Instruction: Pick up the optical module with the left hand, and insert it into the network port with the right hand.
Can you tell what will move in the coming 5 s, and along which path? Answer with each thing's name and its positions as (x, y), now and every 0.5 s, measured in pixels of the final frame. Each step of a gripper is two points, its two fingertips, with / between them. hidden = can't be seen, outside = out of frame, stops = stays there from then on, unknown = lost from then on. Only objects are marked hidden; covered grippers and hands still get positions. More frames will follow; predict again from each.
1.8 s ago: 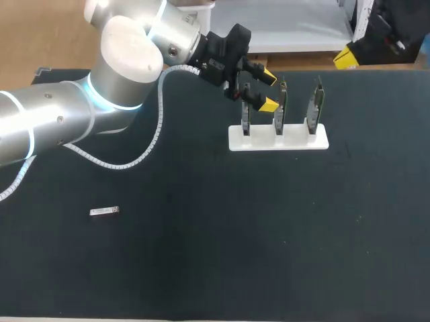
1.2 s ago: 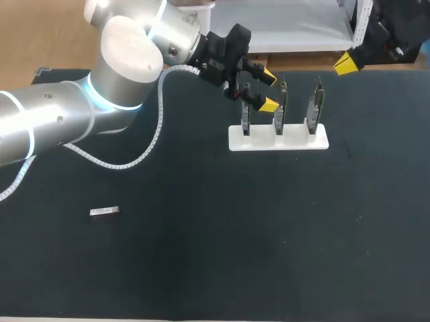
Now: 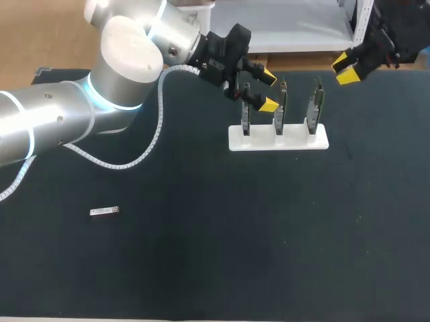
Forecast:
robot's left gripper: (273, 83)/(275, 107) (273, 83)/(275, 107) (270, 70)/(272, 96) (225, 43)/(226, 75) (132, 88)/(136, 122) (93, 145)/(103, 185) (86, 171)/(93, 212) (86, 182)/(85, 220) (90, 192)/(89, 229) (96, 195)/(94, 230) (98, 198)/(96, 233)

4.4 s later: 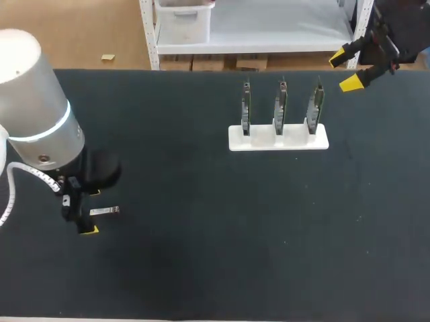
small silver optical module: (104, 211) (104, 211) (104, 211) (106, 212) (119, 175) (141, 119) (169, 49) (220, 11) (267, 9) (289, 22) (309, 34)
robot's left gripper: (94, 195)/(93, 231) (98, 197)/(96, 232) (97, 204)/(97, 232) (96, 215)/(96, 220) (107, 194)/(107, 199) (120, 121)/(122, 125) (162, 54)/(164, 59) (218, 19)/(220, 23) (268, 19)/(269, 23) (294, 33)/(294, 36) (310, 47)/(311, 50)

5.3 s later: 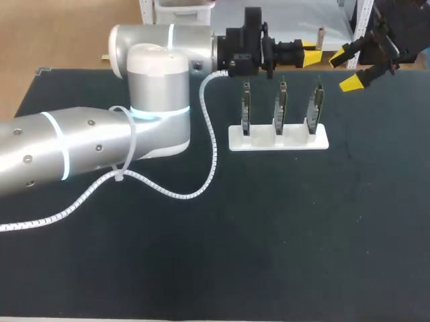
small silver optical module: (320, 42) (327, 48) (327, 53) (327, 55) (327, 57) stops
robot's left gripper: (319, 52)/(320, 56) (326, 57)/(327, 60) (325, 64)/(326, 67) (325, 65)/(326, 68) stops

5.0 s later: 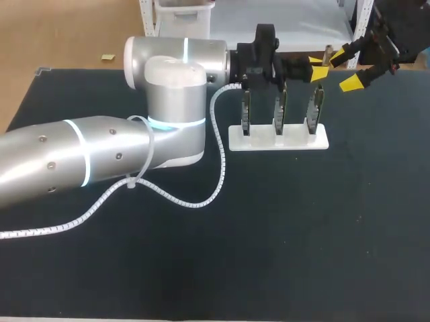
robot's right gripper: (341, 88)/(332, 66) (341, 88)/(332, 66) (341, 81)/(333, 58) (341, 64)/(333, 41) (336, 66)/(326, 43) (332, 64)/(321, 42) (329, 64)/(319, 42) (329, 64)/(319, 41) (330, 67)/(321, 43) (328, 59)/(324, 50) (326, 57)/(325, 53)

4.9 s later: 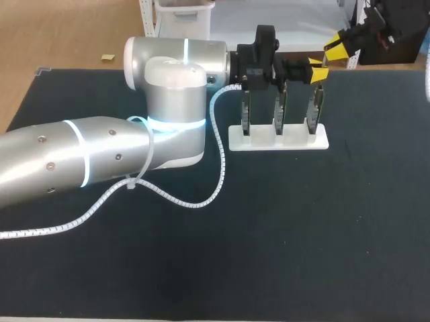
robot's left gripper: (325, 69)/(326, 73) (322, 62)/(328, 79) (315, 60)/(324, 84) (308, 68)/(318, 93) (307, 72)/(313, 97) (310, 78)/(315, 102) (308, 78)/(313, 103) stops

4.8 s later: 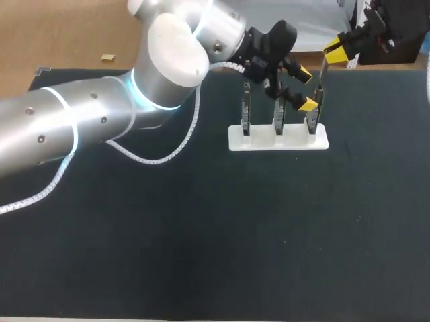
small silver optical module: (325, 66) (325, 67) (325, 69) (325, 71) (322, 74) stops
robot's right gripper: (326, 59)/(325, 55) (327, 59)/(325, 55) (327, 62)/(326, 58) (326, 65)/(325, 61) (324, 69)/(323, 65) stops

